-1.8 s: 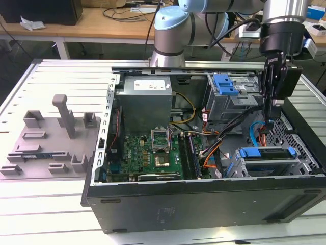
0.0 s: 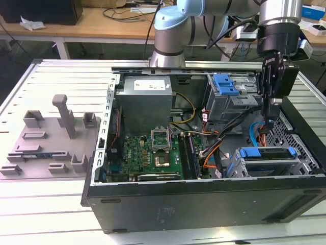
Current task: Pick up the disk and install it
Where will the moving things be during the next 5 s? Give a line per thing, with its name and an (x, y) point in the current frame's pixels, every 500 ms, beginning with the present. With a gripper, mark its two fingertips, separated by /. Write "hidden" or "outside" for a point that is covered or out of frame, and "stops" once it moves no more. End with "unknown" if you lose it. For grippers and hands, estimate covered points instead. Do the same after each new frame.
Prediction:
black SATA power connector with orange wires: (263, 131) (263, 131) (263, 131) (263, 131) (263, 131) (264, 130) (265, 130) (266, 129) (266, 130) (268, 132) (270, 133)
gripper: (269, 114)/(274, 116) (269, 115)/(274, 116) (269, 115)/(274, 116) (269, 115)/(274, 116) (271, 116)/(272, 116) (271, 116)/(272, 116) (273, 114)/(275, 115) (275, 114)/(277, 114) (275, 116)/(277, 117) (278, 121)/(280, 122) (279, 126)/(281, 127)

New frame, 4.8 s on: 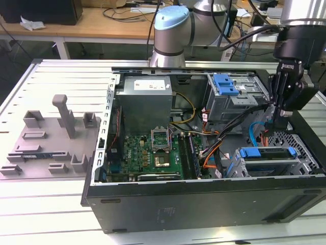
black SATA power connector with orange wires: (269, 133) (270, 133) (271, 133) (272, 133) (273, 133) (274, 133) (274, 134) (275, 136) (277, 138) stops
gripper: (280, 124)/(281, 125) (279, 128)/(281, 130) (279, 129)/(280, 130) (278, 128)/(280, 130) (279, 128)/(280, 130) (279, 128)/(281, 130) (280, 129)/(281, 131) (282, 131)/(283, 133) (283, 134)/(285, 136) stops

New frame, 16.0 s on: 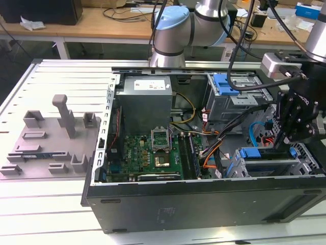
black SATA power connector with orange wires: (275, 147) (275, 147) (278, 143) (282, 139) (282, 139) (280, 137) stops
gripper: (282, 143)/(284, 146) (282, 143)/(284, 146) (287, 138)/(288, 140) (289, 133)/(290, 136) (288, 133)/(290, 135) (286, 131)/(288, 133) (286, 132)/(288, 134) (286, 134)/(288, 136) stops

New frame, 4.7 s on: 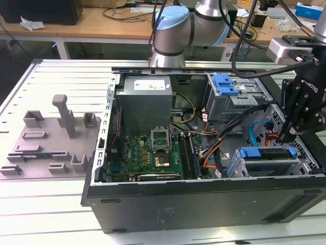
black SATA power connector with orange wires: (279, 139) (278, 139) (278, 140) (277, 141) (277, 141) (277, 142) (277, 143) (276, 144) stops
gripper: (286, 135)/(288, 137) (285, 135)/(286, 138) (285, 136)/(287, 138) (285, 136)/(287, 139) (285, 136)/(287, 139) (284, 138)/(286, 141) (284, 140)/(286, 142) (284, 141)/(285, 143) (283, 142)/(285, 144) stops

